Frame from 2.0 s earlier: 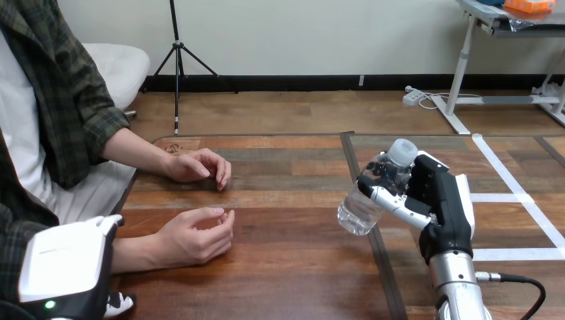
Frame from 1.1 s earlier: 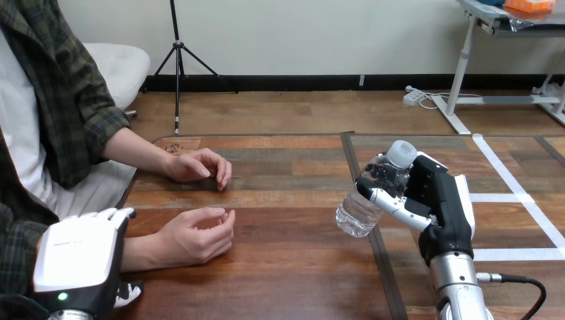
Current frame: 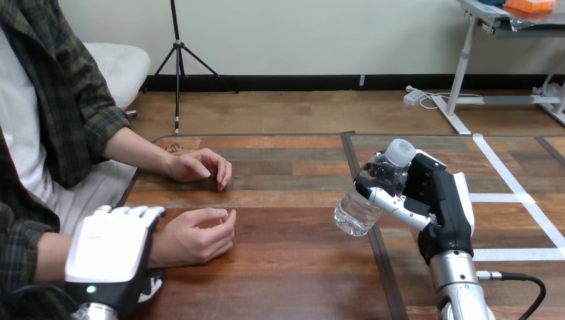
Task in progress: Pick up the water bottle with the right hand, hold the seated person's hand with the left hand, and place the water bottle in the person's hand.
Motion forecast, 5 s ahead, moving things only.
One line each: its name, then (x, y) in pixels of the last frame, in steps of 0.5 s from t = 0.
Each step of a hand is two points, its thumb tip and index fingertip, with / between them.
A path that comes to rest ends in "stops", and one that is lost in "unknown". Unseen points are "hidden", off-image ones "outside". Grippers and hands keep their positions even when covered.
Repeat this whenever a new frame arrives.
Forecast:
clear plastic water bottle: (373, 189) (375, 187) (376, 184) (377, 182) (377, 183) (380, 183) stops
left robot hand: (160, 281)/(163, 211) (163, 278)/(166, 214) (167, 274)/(168, 218) (169, 271)/(169, 220) (169, 270)/(167, 221) (168, 270)/(164, 221) (166, 270)/(161, 221) (166, 270)/(158, 221) (171, 269)/(160, 217) (181, 266)/(166, 214) (187, 266)/(171, 214)
right robot hand: (358, 183)/(371, 165) (359, 180)/(372, 162) (361, 178)/(374, 160) (362, 176)/(375, 158) (362, 177)/(376, 158) (364, 177)/(378, 158) stops
human hand (nearer the camera) on the left: (226, 212)/(235, 211) (227, 212)/(235, 211) (228, 213)/(235, 211) (229, 212)/(236, 211) (232, 210)/(237, 208) (230, 209)/(236, 206) (229, 208)/(236, 205) (228, 208)/(235, 203) (228, 204)/(236, 201) (230, 201)/(237, 198) (234, 201)/(241, 198)

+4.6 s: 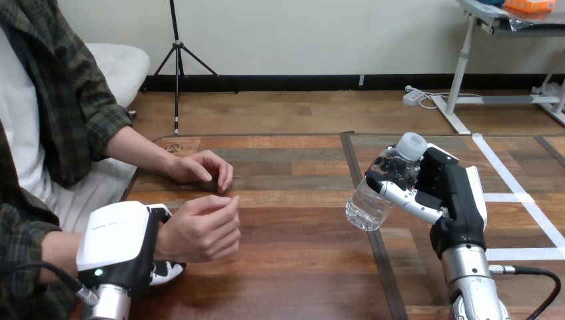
clear plastic water bottle: (384, 183) (384, 183) (384, 183) (384, 183) (384, 183) (383, 183) (382, 184) (374, 185) (357, 187) (336, 181) (315, 172)
left robot hand: (184, 265)/(168, 214) (188, 266)/(171, 214) (192, 266)/(175, 215) (194, 267)/(176, 215) (195, 264)/(177, 213) (198, 260)/(179, 209) (202, 256)/(181, 205) (209, 256)/(188, 203) (219, 258)/(198, 203) (232, 263)/(211, 205) (246, 268)/(225, 206)
right robot hand: (368, 177)/(382, 158) (368, 177)/(382, 158) (367, 177)/(381, 158) (367, 177)/(381, 158) (367, 177)/(381, 158) (366, 177)/(380, 159) (365, 178)/(378, 159) (358, 180)/(370, 161) (340, 183)/(352, 161) (317, 180)/(329, 153) (295, 174)/(307, 140)
human hand (nearer the camera) on the left: (230, 201)/(237, 197) (235, 202)/(241, 198) (239, 202)/(245, 199) (242, 203)/(248, 200) (240, 200)/(247, 197) (242, 195)/(249, 191) (244, 190)/(252, 185) (252, 189)/(261, 185) (264, 193)/(273, 189) (269, 190)/(291, 196) (270, 181)/(315, 206)

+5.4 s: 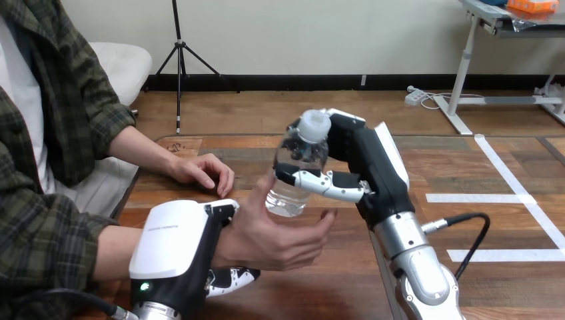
clear plastic water bottle: (298, 165) (295, 162) (293, 158) (295, 159) (298, 167) (302, 175) (306, 182) (309, 188) (309, 189) (311, 191) (312, 196)
left robot hand: (258, 272)/(237, 207) (263, 268)/(240, 202) (267, 264)/(243, 198) (268, 264)/(244, 199) (273, 267)/(249, 201) (275, 271)/(250, 203) (276, 275)/(251, 206) (277, 278)/(252, 208) (277, 279)/(254, 209) stops
right robot hand: (276, 170)/(290, 130) (270, 169)/(283, 127) (266, 168)/(279, 124) (269, 169)/(280, 123) (273, 178)/(283, 131) (279, 186)/(287, 138) (284, 194)/(291, 144) (289, 201)/(295, 150) (290, 204)/(291, 147) (289, 206)/(287, 142) (287, 209)/(283, 142)
human hand (nearer the camera) on the left: (270, 173)/(334, 213) (265, 163)/(329, 201) (260, 154)/(324, 190) (260, 158)/(323, 192) (265, 168)/(325, 200) (266, 173)/(327, 208) (267, 177)/(329, 217) (267, 182)/(330, 225) (273, 184)/(327, 226) (279, 185)/(326, 228) (282, 190)/(327, 231)

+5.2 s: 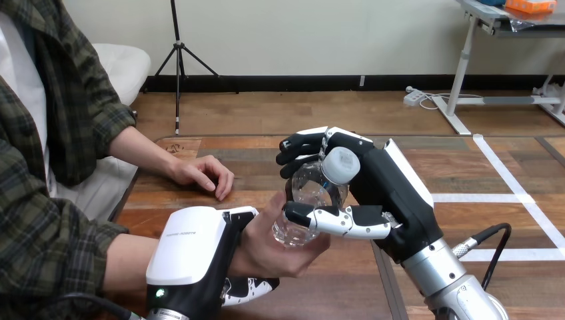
clear plastic water bottle: (313, 198) (312, 200) (310, 203) (310, 204) (312, 204) (313, 206) (315, 215) (311, 222) (304, 221) (296, 217) (284, 208)
left robot hand: (278, 282)/(257, 212) (269, 288)/(255, 215) (273, 294)/(258, 207) (283, 294)/(257, 190) (289, 291)/(256, 179) (295, 289)/(259, 174) (314, 289)/(270, 166) (326, 279)/(270, 158) (316, 264)/(266, 149) (308, 254)/(263, 142) (309, 257)/(264, 142)
right robot hand: (286, 210)/(282, 145) (282, 218)/(276, 141) (283, 227)/(286, 119) (284, 232)/(295, 104) (286, 232)/(296, 102) (286, 233)/(295, 105) (290, 235)/(298, 111) (304, 224)/(312, 117) (328, 197)/(330, 114) (350, 177)/(346, 114) (360, 181)/(352, 126)
human hand (nearer the camera) on the left: (282, 193)/(328, 232) (282, 195)/(326, 236) (280, 198)/(325, 242) (280, 198)/(324, 245) (280, 197)/(325, 246) (282, 199)/(326, 248) (286, 206)/(329, 253) (285, 213)/(326, 254) (277, 214)/(315, 250) (266, 216)/(303, 246) (245, 220)/(292, 239)

